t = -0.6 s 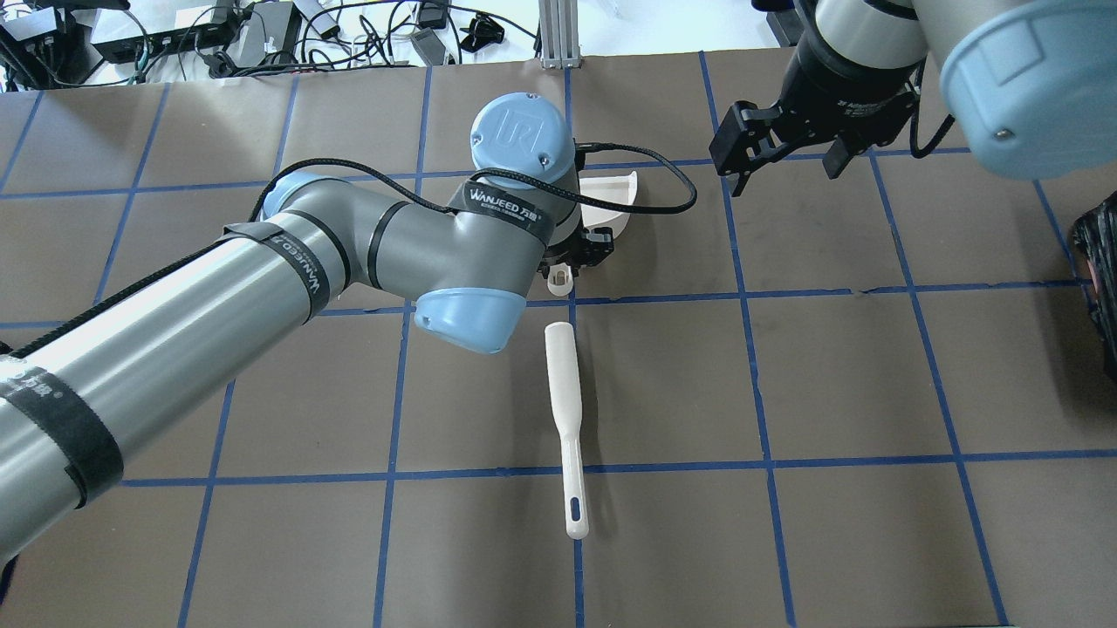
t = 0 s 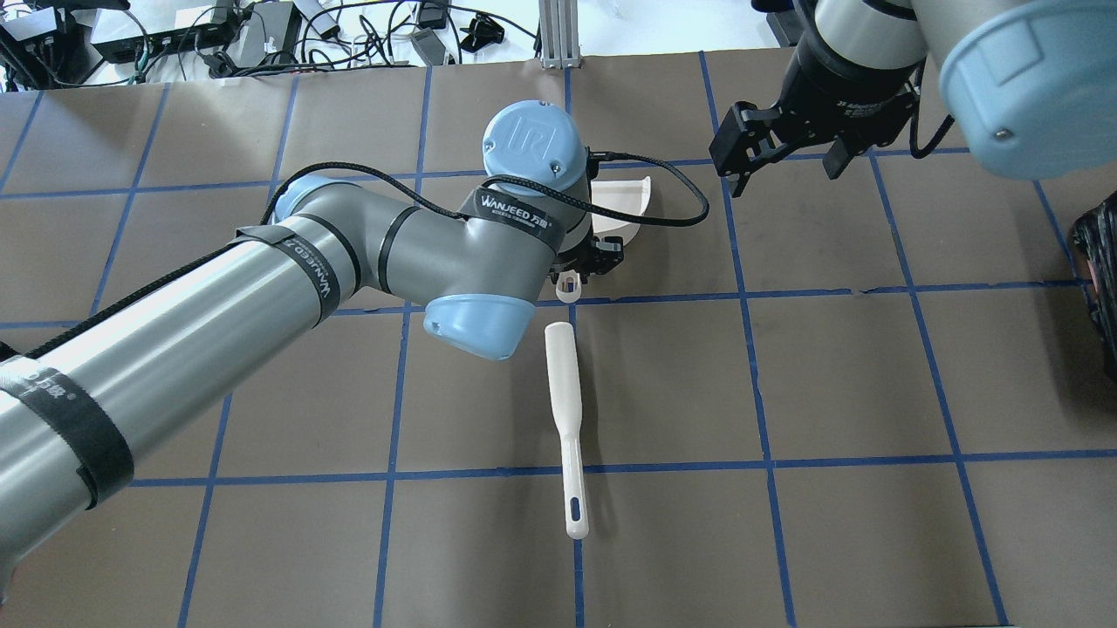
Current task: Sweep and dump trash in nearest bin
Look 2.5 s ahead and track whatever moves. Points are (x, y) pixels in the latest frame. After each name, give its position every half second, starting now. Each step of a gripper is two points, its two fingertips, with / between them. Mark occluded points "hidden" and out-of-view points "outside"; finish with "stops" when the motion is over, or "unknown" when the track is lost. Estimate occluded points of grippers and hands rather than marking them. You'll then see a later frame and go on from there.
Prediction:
robot's left gripper: (563, 279)/(587, 278) (564, 279)/(591, 280) (534, 284)/(603, 286) (444, 250)/(516, 244) (272, 208)/(351, 202) (197, 211)/(283, 208)

